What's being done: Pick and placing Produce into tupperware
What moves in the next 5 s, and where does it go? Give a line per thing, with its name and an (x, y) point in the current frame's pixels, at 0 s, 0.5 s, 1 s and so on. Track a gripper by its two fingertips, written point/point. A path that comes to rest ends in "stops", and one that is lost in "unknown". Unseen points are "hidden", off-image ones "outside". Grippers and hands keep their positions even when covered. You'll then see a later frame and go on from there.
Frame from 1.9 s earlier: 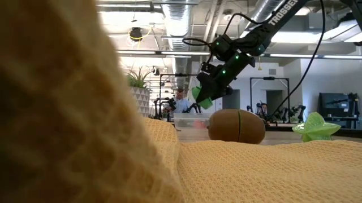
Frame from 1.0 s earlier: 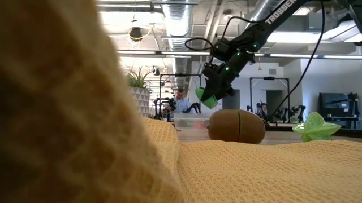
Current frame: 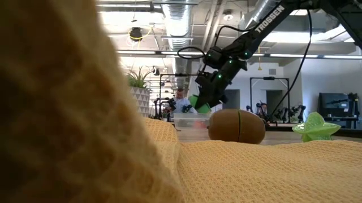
green toy vegetable: (200, 104) (199, 104) (199, 104) (200, 106) (200, 108) (200, 114) (201, 123) stops
pink round toy fruit: (199, 124) (199, 124) (199, 124) (199, 124) (199, 124) (194, 125) (186, 126) stops
robot's right gripper: (195, 108)/(201, 111) (194, 107)/(200, 110) (195, 107)/(201, 111) (198, 111)/(203, 114) (196, 112)/(202, 115) (196, 111)/(202, 115) (195, 111)/(202, 115) (196, 111)/(202, 115) (198, 107)/(205, 111) (203, 104)/(208, 109) (205, 96)/(209, 102)

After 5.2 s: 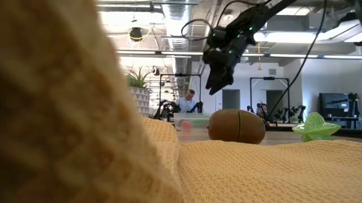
robot's left gripper: (113, 54)/(109, 46) (113, 54)/(110, 47) (113, 52)/(108, 43) (92, 73)/(80, 61) (82, 89)/(69, 79) (79, 100)/(64, 93) (65, 108)/(47, 99) (67, 107)/(49, 99) (64, 122)/(42, 119) (59, 124)/(37, 120) (57, 128)/(35, 127)
robot's right gripper: (207, 88)/(210, 94) (224, 80)/(227, 86) (241, 88)/(241, 95) (248, 85)/(241, 93) (254, 72)/(240, 81) (257, 72)/(245, 81) (256, 68)/(244, 78) stops

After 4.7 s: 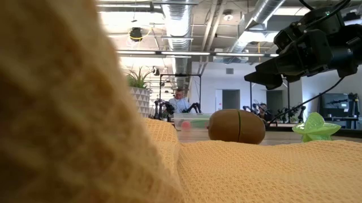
purple toy grapes: hidden hidden hidden hidden hidden hidden (151, 27) (162, 31) (186, 37) (200, 48) (204, 61)
robot's left gripper: (57, 125)/(35, 123) (56, 131)/(33, 132) (54, 136)/(39, 137) (53, 136)/(40, 136) (83, 110)/(73, 110) (126, 67)/(120, 68) (152, 41)/(150, 42) (166, 33)/(166, 35) (191, 40)/(192, 43) (208, 53)/(212, 56) (212, 67)/(216, 69)
robot's right gripper: (256, 69)/(244, 79) (256, 69)/(244, 79) (256, 69)/(244, 79) (256, 69)/(244, 79) (256, 69)/(244, 79) (256, 68)/(245, 79) (256, 68)/(245, 79) (256, 68)/(245, 79) (256, 71)/(245, 81) (258, 75)/(246, 85) (258, 76)/(246, 85)

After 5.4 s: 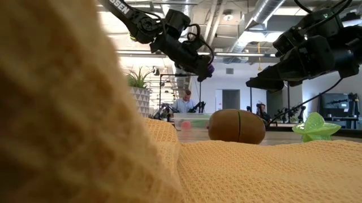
purple toy grapes: (206, 72) (209, 79) (212, 87) (212, 96) (210, 104) (210, 105) hidden hidden hidden hidden hidden
robot's left gripper: (206, 73)/(210, 74) (209, 70)/(213, 70) (216, 83)/(221, 83) (210, 100)/(214, 99) (209, 107)/(213, 106) (209, 107)/(214, 106) (219, 95)/(222, 93) (219, 86)/(219, 83) (216, 84)/(212, 79) (202, 84)/(194, 76) (174, 83)/(164, 74)
robot's right gripper: (258, 76)/(246, 85) (258, 75)/(246, 84) (258, 80)/(247, 88) (258, 82)/(247, 90) (257, 82)/(247, 90) (257, 82)/(247, 90) (258, 84)/(248, 92) (259, 87)/(249, 94) (260, 88)/(249, 95) (264, 95)/(253, 103) (265, 97)/(254, 104)

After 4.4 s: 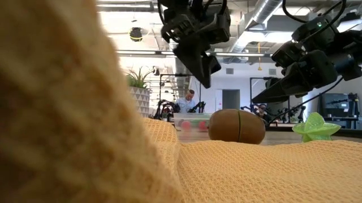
robot's left gripper: (208, 84)/(201, 77) (181, 83)/(171, 74) (169, 67)/(159, 59) outside (146, 21)/(140, 16) (130, 50)/(126, 44) (71, 68)/(56, 56) (37, 87)/(18, 74) (20, 114)/(3, 105) (21, 119)/(3, 109) (23, 119)/(1, 108)
robot's right gripper: (263, 95)/(252, 102) (265, 97)/(254, 104) (264, 96)/(254, 104) (264, 96)/(254, 103) (260, 89)/(250, 97) stops

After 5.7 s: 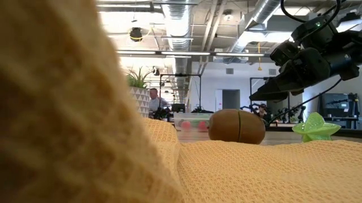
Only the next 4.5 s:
red toy fruit: hidden hidden hidden hidden hidden hidden (148, 73) (169, 73) (184, 76) (196, 79)
robot's left gripper: (18, 122)/outside (7, 142)/outside (12, 140)/outside (12, 140)/outside (66, 110)/(57, 109) (118, 87)/(117, 88) (152, 73)/(155, 72) (171, 64)/(176, 63) (185, 78)/(192, 77) (194, 82)/(201, 81)

